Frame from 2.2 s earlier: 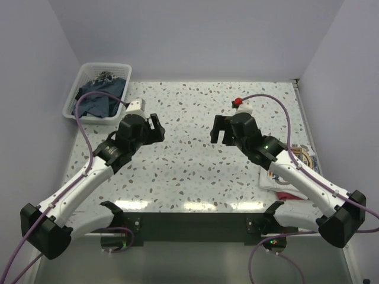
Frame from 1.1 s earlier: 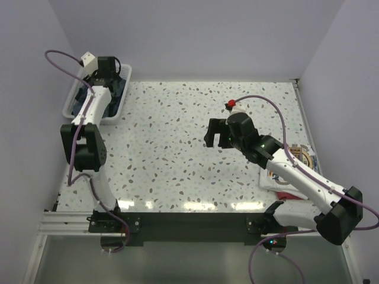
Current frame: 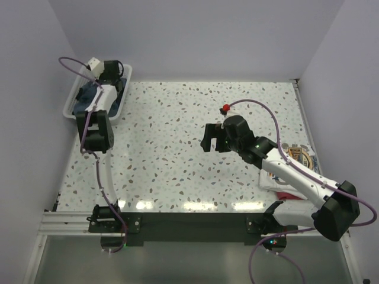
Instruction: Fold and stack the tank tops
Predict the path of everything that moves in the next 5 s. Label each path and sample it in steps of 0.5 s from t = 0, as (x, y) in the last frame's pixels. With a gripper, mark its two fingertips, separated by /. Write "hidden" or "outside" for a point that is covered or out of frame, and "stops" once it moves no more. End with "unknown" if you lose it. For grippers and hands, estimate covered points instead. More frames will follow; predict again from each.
dark blue tank top: (99, 97) (127, 79) (185, 95) (205, 149) (204, 149) (204, 149) (205, 149) (205, 148) (204, 145) (193, 144) (178, 148)
robot's left gripper: (109, 85)/(109, 85) (117, 30)/(117, 30) (164, 34)/(164, 33) (150, 107)/(162, 102) (144, 150)/(155, 145) (150, 150)/(156, 148) (151, 149)/(151, 149) (150, 147)/(150, 147) (147, 151)/(147, 151) (118, 146)/(118, 146) (111, 139)/(111, 139)
robot's right gripper: (202, 144)/(221, 142) (200, 133)/(221, 132) (214, 118)/(235, 120) (210, 137)/(230, 138) (213, 162)/(232, 163) (219, 160)/(238, 163) (222, 184)/(241, 186) (228, 186)/(229, 186) (245, 88)/(246, 88) (231, 88)/(235, 90) (218, 140)/(226, 140)

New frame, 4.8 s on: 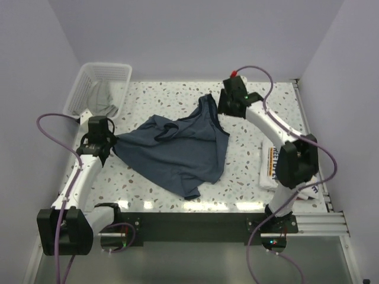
dark blue tank top: (178, 148) (178, 148) (178, 148) (178, 148) (186, 132) (185, 133) (185, 133) (186, 132) (186, 115) (206, 122) (180, 143)
robot's left gripper: (111, 138)/(111, 138) (112, 139)/(112, 139) (113, 139)/(113, 139) (113, 139)/(113, 139) (116, 141)/(116, 141) (118, 142)/(118, 142) (118, 142)/(118, 142) (122, 142)/(122, 142) (109, 100)/(109, 100) (60, 73)/(60, 73) (118, 42)/(118, 42)
robot's right gripper: (221, 112)/(232, 113) (210, 183)/(217, 183) (203, 187)/(217, 186) (219, 171)/(219, 171) (224, 120)/(228, 121) (228, 149)/(239, 151) (222, 157)/(230, 158) (230, 156)/(230, 156) (271, 90)/(271, 90) (351, 75)/(351, 75) (240, 44)/(240, 44)

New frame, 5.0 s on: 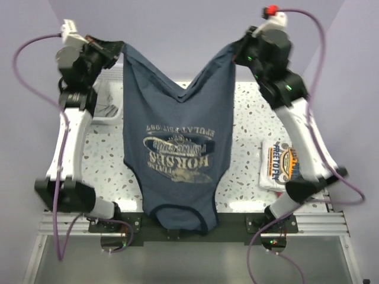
dark blue tank top: (178, 144) (182, 75) (202, 65) (208, 125) (208, 134) (206, 133) (206, 131) (206, 131) (205, 135) (204, 140) (203, 143)
robot's left gripper: (123, 42)/(123, 42) outside (139, 63)/(139, 63) (155, 148)/(155, 148) (148, 166)/(148, 166) (137, 157)/(137, 157) (141, 142)/(141, 142) (134, 151)/(134, 151) (130, 157)/(131, 156) (130, 171)/(133, 168) (136, 149)/(143, 144)
robot's right gripper: (235, 43)/(235, 43) (251, 15)/(251, 15) (260, 68)/(260, 68) (255, 155)/(255, 155) (253, 175)/(253, 175) (259, 177)/(259, 177) (251, 158)/(251, 158) (262, 180)/(262, 180) (264, 181)/(264, 181) (256, 187)/(261, 190) (247, 159)/(254, 164)

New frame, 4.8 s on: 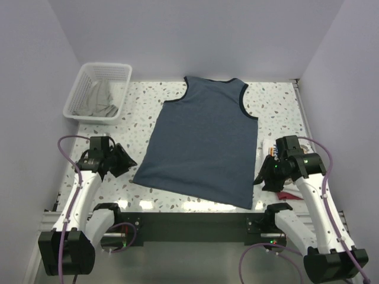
robot's left gripper: (129, 169)/(136, 163) (152, 129)/(159, 124) (153, 141)/(161, 137) (153, 158)/(160, 154) (159, 173)/(166, 168) (146, 143)/(156, 137) (158, 120)/(166, 117) (162, 114)/(163, 114) (156, 113)/(157, 112) stops
robot's right gripper: (254, 183)/(262, 188) (237, 128)/(244, 132) (229, 111)/(236, 114) (227, 105)/(233, 108) (224, 100)/(231, 103) (219, 96)/(230, 99) (191, 128)/(203, 127) (171, 170)/(180, 166) (149, 192)/(154, 188) (138, 193)/(144, 190) (144, 194)/(144, 194)

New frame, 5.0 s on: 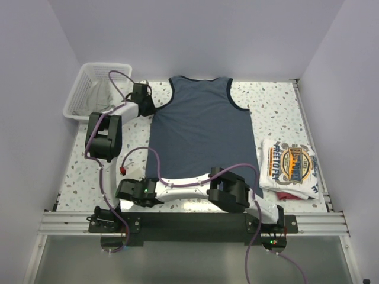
robot's left gripper: (154, 112)/(155, 112) (149, 113)/(149, 112) (148, 111)/(148, 111) (161, 102)/(162, 102) (176, 108)/(176, 108) (182, 108)/(182, 108) (186, 110)/(186, 110) (188, 111)/(190, 110) (185, 110)/(195, 108) (176, 106)/(182, 104) (168, 119)/(172, 117)
robot's right gripper: (144, 194)/(144, 194) (141, 200)/(141, 200) (142, 194)/(142, 194) (162, 192)/(162, 192) (181, 193)/(181, 193) (187, 198)/(187, 198) (190, 199)/(191, 199) (192, 201)/(192, 201) (194, 198)/(199, 197) (180, 184)/(187, 182) (172, 191)/(177, 188)

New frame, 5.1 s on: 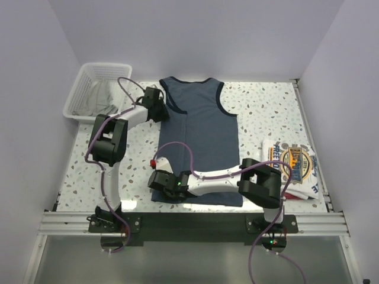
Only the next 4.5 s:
dark blue tank top: (198, 143) (187, 141) (187, 141) (187, 141) (187, 141) (187, 141) (187, 141) (187, 141) (188, 141) (193, 142)
robot's left gripper: (164, 119)/(168, 117) (146, 118)/(157, 113) (165, 108)/(177, 105) (200, 151)/(211, 153) (214, 171)/(224, 175) (222, 185)/(231, 189) (227, 196)/(234, 200) (227, 195)/(234, 199) (228, 199)/(228, 199) (234, 202)/(234, 202)
robot's right gripper: (165, 194)/(170, 190) (149, 184)/(155, 181) (211, 115)/(218, 116) (219, 112)/(225, 113) (220, 111)/(225, 112) (223, 113)/(223, 113) (223, 113)/(223, 113) (223, 113)/(223, 113) (226, 113)/(226, 113) (238, 118)/(239, 118)

